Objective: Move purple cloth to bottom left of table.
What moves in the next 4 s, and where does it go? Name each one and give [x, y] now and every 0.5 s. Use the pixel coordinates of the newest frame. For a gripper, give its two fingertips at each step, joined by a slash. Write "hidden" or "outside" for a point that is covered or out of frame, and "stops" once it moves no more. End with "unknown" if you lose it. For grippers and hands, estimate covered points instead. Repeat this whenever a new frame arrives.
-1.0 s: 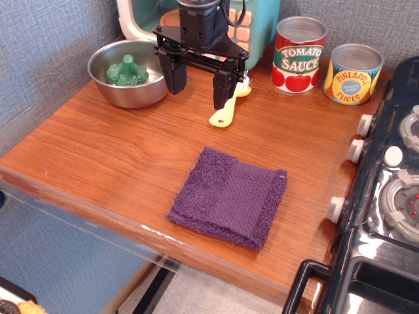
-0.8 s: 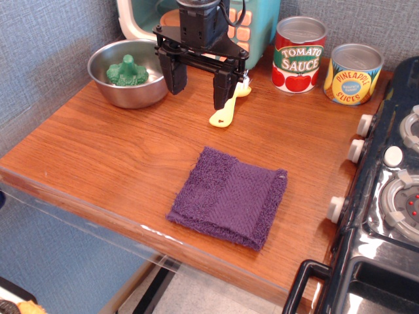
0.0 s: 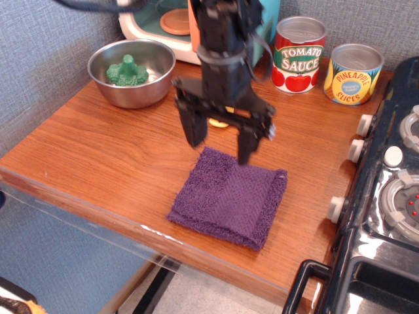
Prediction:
purple cloth: [228, 197] [228, 197] [229, 197] [206, 191] [141, 176] [104, 154] [83, 142] [80, 146] [79, 149]
black robot gripper: [196, 145]/[243, 164] [193, 188]/[239, 208] [195, 201]/[239, 220] [171, 195]/[213, 213] [107, 183]/[147, 198] [70, 158]/[106, 171] [50, 146]/[84, 160] [59, 111]/[94, 124] [77, 105]/[116, 118]

